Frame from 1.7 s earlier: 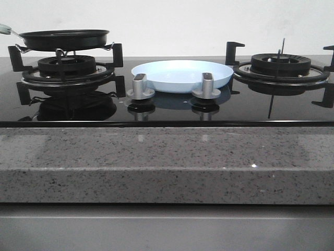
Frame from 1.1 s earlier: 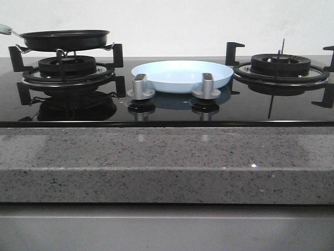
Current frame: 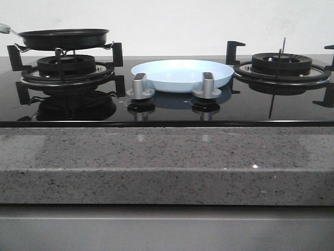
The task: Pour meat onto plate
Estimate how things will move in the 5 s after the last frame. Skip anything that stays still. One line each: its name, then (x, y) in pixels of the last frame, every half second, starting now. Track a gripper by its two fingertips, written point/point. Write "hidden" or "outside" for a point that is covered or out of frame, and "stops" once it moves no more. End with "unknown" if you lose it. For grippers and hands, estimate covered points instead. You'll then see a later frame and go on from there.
light blue plate: (182, 76) (182, 76) (182, 76) (182, 76) (182, 76) (182, 76) (182, 76) (182, 68) (180, 33) (179, 15) (179, 66)
robot's right gripper: outside outside outside outside outside/(325, 0) (225, 49)/(244, 48) (213, 62)/(227, 62) (215, 69)/(221, 69) (218, 51)/(220, 51) outside (231, 48)/(233, 49)

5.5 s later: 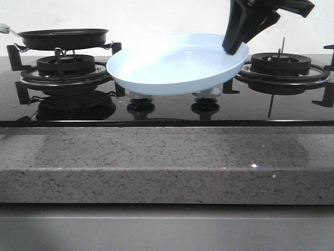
black frying pan: (64, 40) (64, 40) (64, 40) (64, 40) (65, 39) (68, 33) hidden (129, 11) (139, 8) (150, 4) (148, 5)
brown meat slices: hidden hidden hidden hidden hidden hidden hidden (136, 16) (142, 15) (150, 14) (157, 68)

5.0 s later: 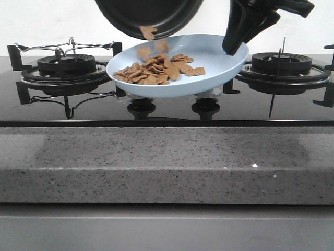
black frying pan: (149, 5) (135, 2) (114, 0) (69, 1) (57, 29) (55, 37) (57, 39) stops

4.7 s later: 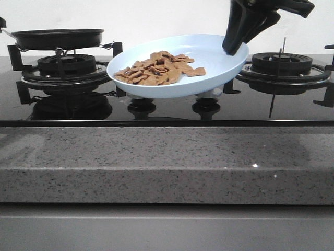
light blue plate: (177, 66) (177, 66) (177, 66) (179, 55) (181, 43) (179, 50) (177, 70) (177, 76) stops
brown meat slices: (159, 69) (159, 69) (159, 69) (161, 57) (163, 45) (163, 51) (163, 70) (163, 76) stops
robot's right gripper: (229, 47)/(231, 48) (229, 47)/(231, 48) (229, 47)/(231, 48) (229, 47)/(231, 48) (229, 43)/(230, 43) (225, 39)/(226, 40) (219, 68)/(221, 68) (227, 50)/(241, 55) (244, 11)/(244, 11) outside outside

